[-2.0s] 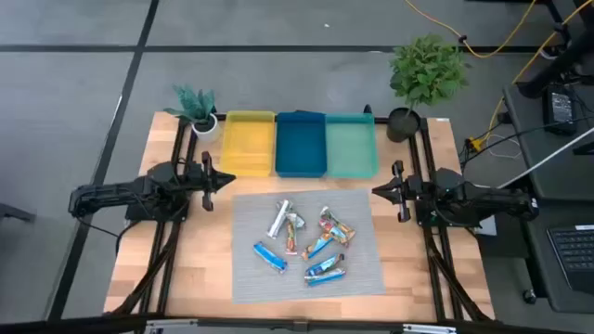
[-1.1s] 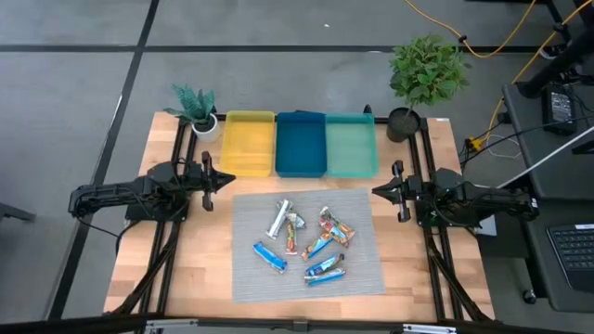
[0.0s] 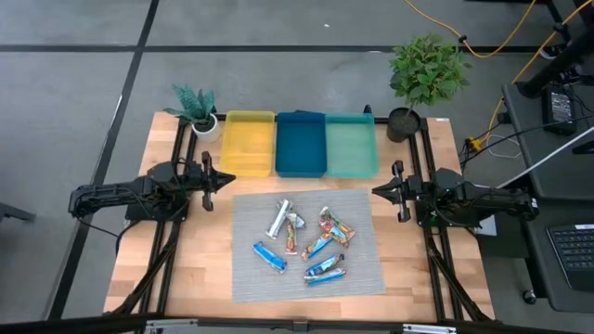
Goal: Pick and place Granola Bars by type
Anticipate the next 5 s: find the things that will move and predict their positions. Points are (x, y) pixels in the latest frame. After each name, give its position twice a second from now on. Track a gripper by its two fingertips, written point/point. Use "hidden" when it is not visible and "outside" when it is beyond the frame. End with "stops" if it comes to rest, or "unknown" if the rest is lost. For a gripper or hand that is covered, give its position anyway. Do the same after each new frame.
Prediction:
robot's left gripper: (237, 178)/(237, 178) (237, 178)/(237, 178) (237, 178)/(237, 178) (236, 177)/(236, 177) (228, 163)/(228, 164) (220, 153)/(220, 153) (240, 162)/(240, 163) (259, 203)/(259, 203) (270, 210)/(270, 214) (270, 212)/(274, 225) (275, 217)/(282, 229)
robot's right gripper: (373, 192)/(373, 190) (373, 192)/(373, 190) (373, 192)/(373, 190) (373, 191)/(373, 190) (375, 189)/(375, 188) (377, 187)/(377, 185) (391, 177)/(391, 175) (385, 179)/(385, 177) stops

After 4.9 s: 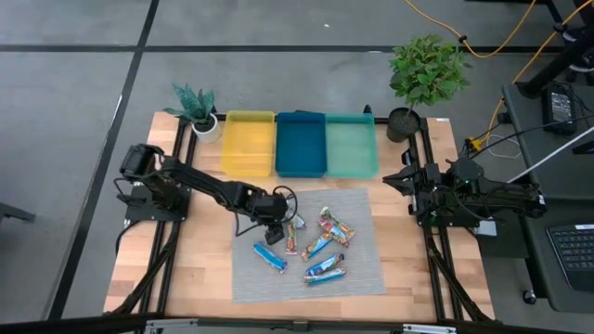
silver granola bar: (279, 219) (283, 219) (294, 215) (288, 193) (282, 171) (278, 151) (266, 108) (248, 85) (246, 93) (251, 105) (252, 117)
robot's left gripper: (277, 217)/(282, 229) (276, 218)/(283, 227) (291, 216)/(292, 216) (288, 163)/(288, 163) (277, 167)/(277, 168) (277, 151)/(277, 151) (266, 110)/(267, 110) (250, 91)/(250, 91) (243, 97)/(243, 97) (254, 113)/(254, 113) (250, 121)/(250, 121)

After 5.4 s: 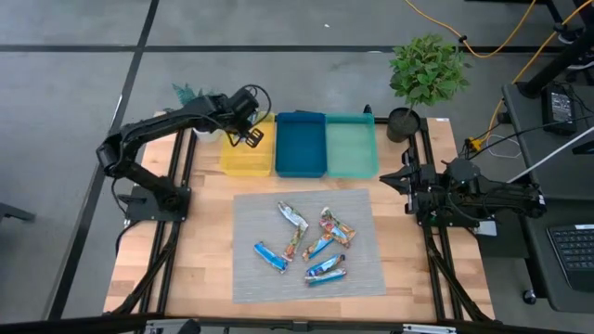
silver granola bar: (249, 125) (248, 135) (246, 139) (245, 141) (244, 142) (243, 142) hidden hidden (243, 142) stops
robot's left gripper: (247, 128)/(247, 128) (248, 139)/(248, 139) (246, 139)/(246, 139) (246, 144)/(246, 144) (246, 143)/(249, 149) (259, 121)/(264, 130) (270, 129)/(275, 138) (281, 159)/(283, 169) (282, 182)/(281, 193) (278, 194)/(277, 206) (281, 199)/(280, 215)

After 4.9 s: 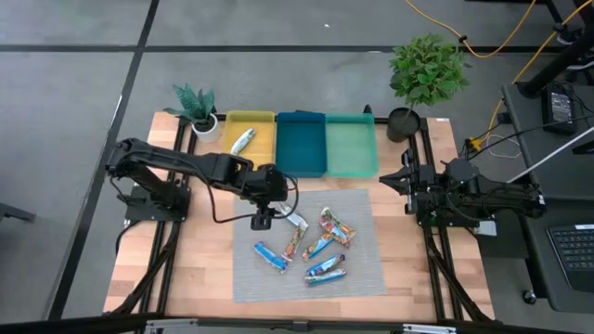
crinkled silver granola bar: (293, 215) (293, 215) (293, 215) (293, 215) (293, 215) (293, 215) (293, 215) (293, 210) (296, 189) (303, 155) (305, 126)
robot's left gripper: (281, 197)/(279, 213) (283, 200)/(280, 215) (285, 211)/(281, 225) (294, 213)/(289, 226) (296, 213)/(292, 226) (295, 211)/(290, 224) (294, 212)/(291, 222) (290, 214)/(289, 217) (296, 191)/(296, 194) (303, 157)/(303, 159) (311, 119)/(312, 122)

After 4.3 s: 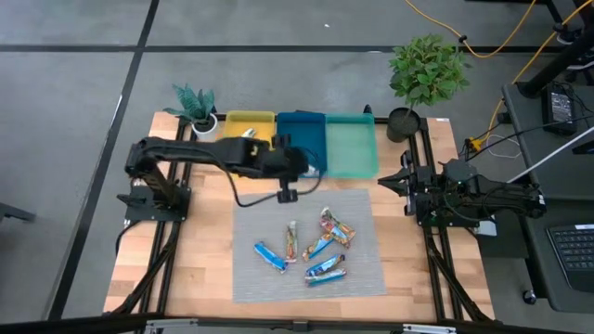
crinkled silver granola bar: (303, 167) (304, 138) (305, 109) (305, 110) (307, 121) (307, 132) (308, 140) (309, 148) stops
robot's left gripper: (301, 167)/(302, 169) (308, 141)/(309, 143) (306, 107)/(307, 109) (305, 110)/(306, 112) (306, 121)/(308, 122) (307, 132)/(308, 134) (305, 142)/(305, 143) (304, 141)/(307, 145) (314, 147)/(318, 153) (296, 179)/(298, 186) (280, 233)/(279, 242)

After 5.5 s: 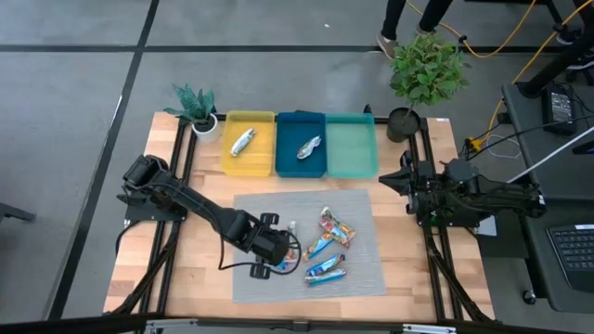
blue granola bar: (270, 257) (270, 257) (270, 257) (271, 255) (273, 253) (280, 241) (295, 210) (311, 176) (318, 160) (318, 156) (318, 152)
robot's left gripper: (278, 247)/(276, 255) (268, 247)/(266, 260) (269, 248)/(265, 261) (267, 247)/(263, 261) (269, 249)/(267, 259) (274, 245)/(273, 248) (289, 207)/(289, 209) (315, 173)/(316, 175) (318, 153)/(319, 155) stops
robot's right gripper: (379, 180)/(379, 178) (379, 181)/(379, 179) (379, 181)/(379, 179) (379, 181)/(378, 180) (379, 181)/(379, 180) (379, 181)/(379, 179) (379, 181)/(379, 179) (383, 176)/(383, 174) (377, 170)/(377, 166) (355, 156)/(356, 141) (346, 158)/(345, 138)

